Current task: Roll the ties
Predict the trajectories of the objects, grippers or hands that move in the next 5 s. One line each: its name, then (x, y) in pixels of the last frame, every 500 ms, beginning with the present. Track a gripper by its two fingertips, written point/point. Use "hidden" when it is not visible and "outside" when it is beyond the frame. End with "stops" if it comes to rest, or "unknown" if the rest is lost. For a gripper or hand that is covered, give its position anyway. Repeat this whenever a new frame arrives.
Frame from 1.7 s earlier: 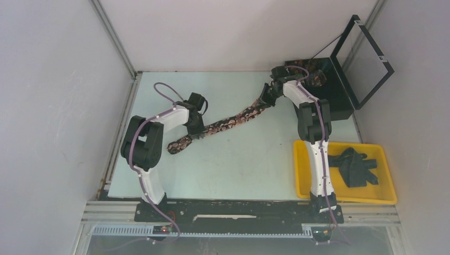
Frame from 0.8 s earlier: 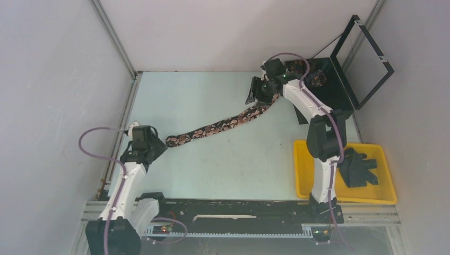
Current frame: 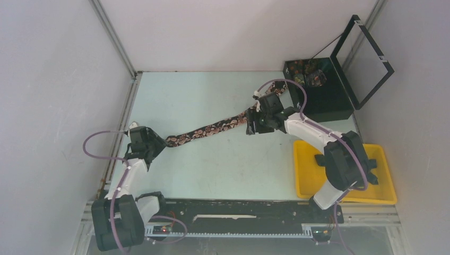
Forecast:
robot's left gripper: (159, 149)/(165, 142) (161, 149)/(168, 142) (161, 148)/(168, 140) (164, 147)/(168, 142) (165, 143)/(165, 143) (161, 153)/(165, 147) (161, 156)/(166, 149) (162, 155)/(166, 147) (164, 149)/(164, 149) (163, 151)/(163, 151) (165, 155)/(165, 155)
robot's right gripper: (247, 132)/(258, 131) (249, 133)/(259, 132) (249, 132)/(259, 131) (250, 131)/(260, 130) (250, 131)/(259, 130) (216, 129)/(225, 127) (189, 132)/(197, 130) (188, 135)/(195, 133) (186, 136)/(193, 135) (177, 140)/(178, 140) (174, 150)/(174, 150)

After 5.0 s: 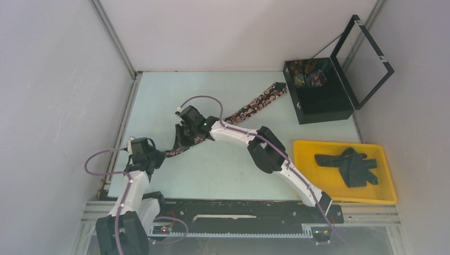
robot's right gripper: (174, 151)/(174, 151) (174, 156)/(174, 156) (173, 159)/(173, 159) (172, 160)/(172, 160) (172, 161)/(172, 161) (178, 157)/(178, 157) (175, 163)/(175, 163) (174, 161)/(174, 161) (176, 161)/(176, 161) (171, 164)/(171, 164) (178, 158)/(178, 158)

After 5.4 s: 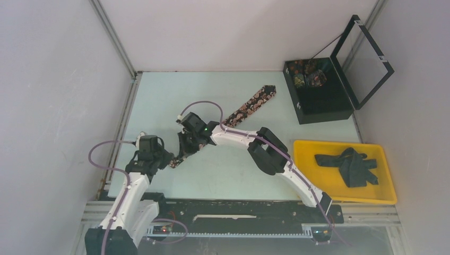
robot's left gripper: (172, 156)/(172, 156) (176, 153)/(176, 153) (179, 153)/(179, 153) (182, 154)/(182, 154) (180, 157)/(184, 152) (180, 155)/(183, 152) (181, 155)/(181, 155) (176, 157)/(176, 157) (172, 165)/(173, 163) (167, 169)/(173, 162) (168, 165)/(173, 158)
robot's right gripper: (179, 159)/(179, 159) (181, 161)/(181, 161) (186, 152)/(186, 152) (192, 153)/(192, 153) (191, 153)/(191, 153) (186, 149)/(186, 149) (179, 148)/(180, 148) (177, 151)/(177, 151) (180, 155)/(180, 155) (183, 158)/(183, 158) (183, 156)/(183, 156)

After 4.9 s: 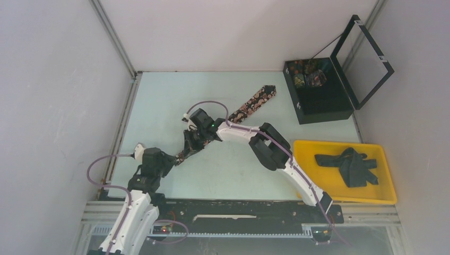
robot's left gripper: (168, 165)/(173, 158) (169, 163)/(173, 157) (169, 163)/(173, 157) (169, 163)/(174, 158) (171, 163)/(175, 158) (175, 159)/(175, 159) (173, 158)/(173, 158) (172, 159)/(172, 159) (171, 156)/(171, 156) stops
robot's right gripper: (184, 157)/(184, 157) (180, 149)/(180, 149) (181, 151)/(181, 151) (184, 153)/(184, 153) (184, 154)/(184, 154) (185, 153)/(185, 153) (185, 151)/(186, 151) (183, 154)/(184, 154) (181, 157)/(182, 157) (178, 158)/(178, 158) (175, 161)/(176, 161)

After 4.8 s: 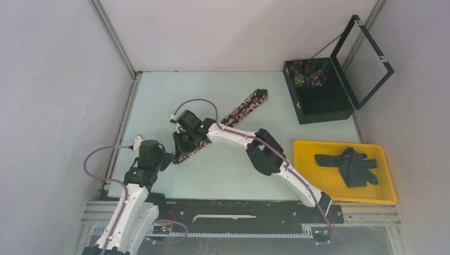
robot's left gripper: (171, 155)/(171, 155) (171, 156)/(171, 156) (172, 155)/(172, 155) (173, 154)/(173, 154) (174, 155)/(174, 155) (175, 155)/(178, 152) (174, 155)/(179, 149) (165, 161)/(172, 153) (160, 166)/(165, 159) (161, 165)/(166, 159) (165, 164)/(170, 158)
robot's right gripper: (176, 159)/(177, 159) (173, 164)/(174, 163) (175, 162)/(175, 162) (179, 161)/(179, 161) (186, 157)/(187, 157) (187, 155)/(188, 155) (186, 154)/(188, 154) (174, 146)/(178, 145) (175, 152)/(177, 152) (177, 155)/(178, 154) (181, 156)/(181, 155)

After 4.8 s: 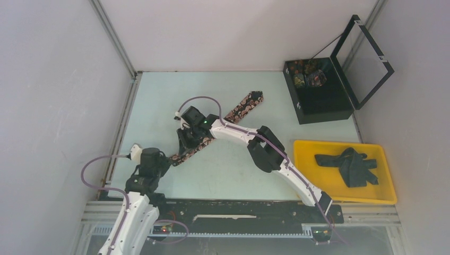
robot's left gripper: (164, 165)/(168, 159) (167, 165)/(172, 159) (171, 165)/(174, 160) (173, 161)/(174, 160) (173, 159)/(173, 159) (170, 159)/(170, 159) (170, 159)/(170, 159) (172, 156)/(172, 156) (176, 154)/(176, 154) (179, 153)/(179, 153) (181, 154)/(184, 151)
robot's right gripper: (180, 155)/(181, 155) (181, 155)/(181, 155) (181, 155)/(181, 155) (182, 155)/(182, 155) (181, 157)/(181, 157) (179, 160)/(179, 160) (178, 161)/(178, 161) (177, 162)/(177, 162) (179, 162)/(179, 162) (187, 159)/(187, 159) (193, 154)/(194, 154)

